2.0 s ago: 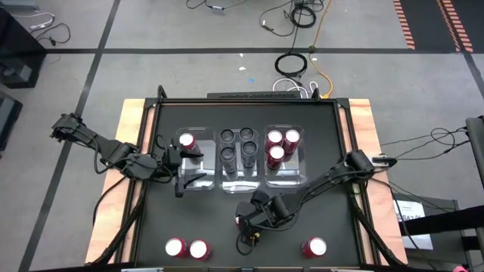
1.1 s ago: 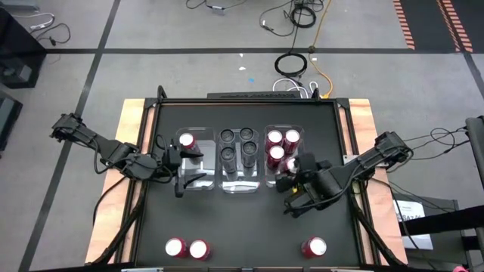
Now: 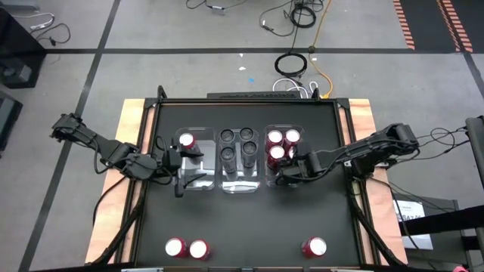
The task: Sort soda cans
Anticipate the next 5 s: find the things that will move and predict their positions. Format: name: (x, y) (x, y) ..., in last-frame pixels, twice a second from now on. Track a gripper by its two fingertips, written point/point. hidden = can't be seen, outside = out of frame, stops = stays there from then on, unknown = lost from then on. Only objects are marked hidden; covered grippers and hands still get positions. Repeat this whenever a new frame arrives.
robot's left gripper: (205, 156)/(207, 175) (205, 156)/(207, 175) (205, 156)/(207, 175) (200, 155)/(204, 172) (196, 186)/(202, 203) (172, 219)/(183, 232) (169, 235)/(182, 246) (170, 239)/(183, 250) stops
robot's right gripper: (287, 159)/(302, 157) (285, 159)/(301, 157) (290, 154)/(308, 151) (289, 174)/(306, 170) (302, 199)/(318, 193) (308, 206)/(324, 198) stops

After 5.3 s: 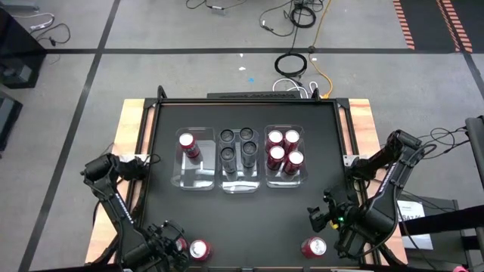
red soda can: (177, 246) (177, 246) (178, 246) (177, 244) (173, 228) (184, 199) (194, 171) (203, 148) stops
robot's left gripper: (170, 238)/(186, 251) (169, 239)/(185, 252) (171, 237)/(187, 252) (170, 240)/(183, 252) (159, 211)/(171, 225) (182, 149)/(190, 166) (198, 142)/(200, 157) (203, 137)/(205, 151) (204, 137)/(206, 151) (204, 134)/(206, 148) (203, 132)/(205, 150)
robot's right gripper: (309, 208)/(324, 199) (309, 208)/(324, 199) (308, 208)/(323, 200) (308, 209)/(323, 200) (308, 208)/(323, 200) (305, 200)/(321, 196) (298, 193)/(315, 192) (296, 189)/(313, 189) stops

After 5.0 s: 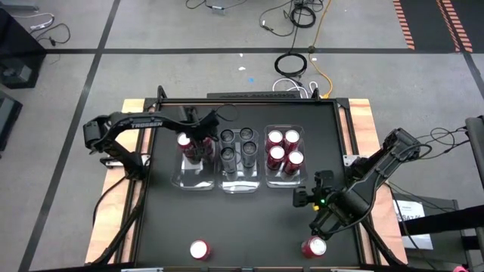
red soda can: (200, 249) (200, 249) (200, 249) (200, 249) (200, 249) (200, 249) (200, 249) (201, 249) (205, 248) (209, 247) (211, 247)
robot's left gripper: (203, 132)/(205, 150) (196, 129)/(204, 145) (190, 168)/(202, 182) (207, 205)/(218, 219) (208, 220)/(222, 232) (202, 220)/(216, 235) (201, 217)/(214, 233) (192, 209)/(205, 227) (198, 227)/(207, 247) (203, 234)/(212, 254) (208, 229)/(218, 248)
robot's right gripper: (295, 190)/(312, 190) (295, 191)/(312, 189) (294, 195)/(310, 187) (291, 202)/(305, 191) (291, 208)/(304, 195) (292, 210)/(305, 198) (292, 210)/(305, 198) (291, 207)/(305, 196) stops

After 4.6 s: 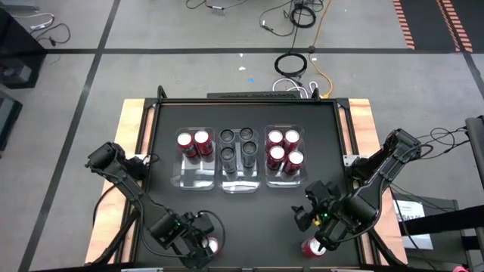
robot's left gripper: (204, 233)/(213, 253) (209, 231)/(219, 250) (208, 234)/(217, 254) (208, 234)/(217, 254) (211, 237)/(219, 257) (212, 236)/(220, 257) (213, 235)/(220, 257) (213, 235)/(216, 259) (211, 235)/(213, 258) (211, 237)/(213, 256) (214, 231)/(220, 249)

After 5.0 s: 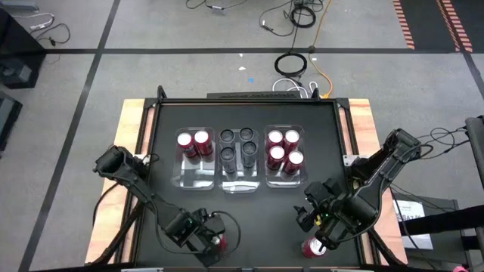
red soda can: (216, 241) (212, 205) (195, 170) (189, 164) (188, 163) stops
robot's left gripper: (214, 231)/(220, 249) (214, 201)/(219, 219) (185, 159)/(194, 174) (181, 155)/(190, 168) (182, 152)/(192, 164) (182, 152)/(192, 164) (181, 150)/(191, 164) (177, 146)/(189, 160) (181, 147)/(195, 158) (188, 178)/(203, 190) (198, 193)/(212, 204)
robot's right gripper: (295, 206)/(307, 193) (295, 206)/(307, 192) (292, 200)/(306, 190) (288, 193)/(303, 184) (288, 194)/(304, 185) (288, 194)/(304, 185) (288, 194)/(304, 185) (289, 193)/(304, 184) (309, 213)/(323, 203) (340, 250)/(353, 238) (331, 264)/(338, 246)

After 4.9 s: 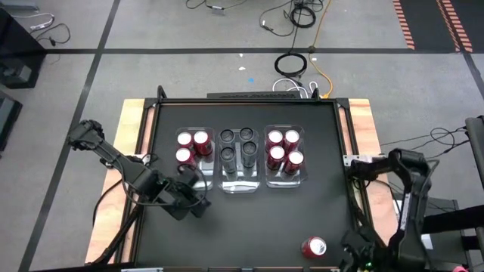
red soda can: (314, 247) (314, 247) (312, 246) (313, 246) (299, 230) (261, 215) hidden hidden hidden hidden (222, 212)
robot's left gripper: (197, 193)/(211, 204) (199, 194)/(213, 205) (199, 193)/(213, 204) (199, 193)/(213, 205) (189, 178)/(198, 195) (176, 165)/(185, 184) (167, 155)/(175, 176) (168, 153)/(175, 174) (168, 153)/(175, 174) (168, 153)/(175, 174) (177, 160)/(185, 180)
robot's right gripper: (334, 262)/(343, 245) (319, 260)/(327, 242) (308, 255)/(315, 236) (309, 253)/(316, 238) (295, 237)/(302, 222) (257, 220)/(264, 205) (227, 208)/(234, 193) (213, 215)/(218, 200) (215, 217)/(221, 200) (216, 219)/(222, 201) (229, 213)/(238, 196)

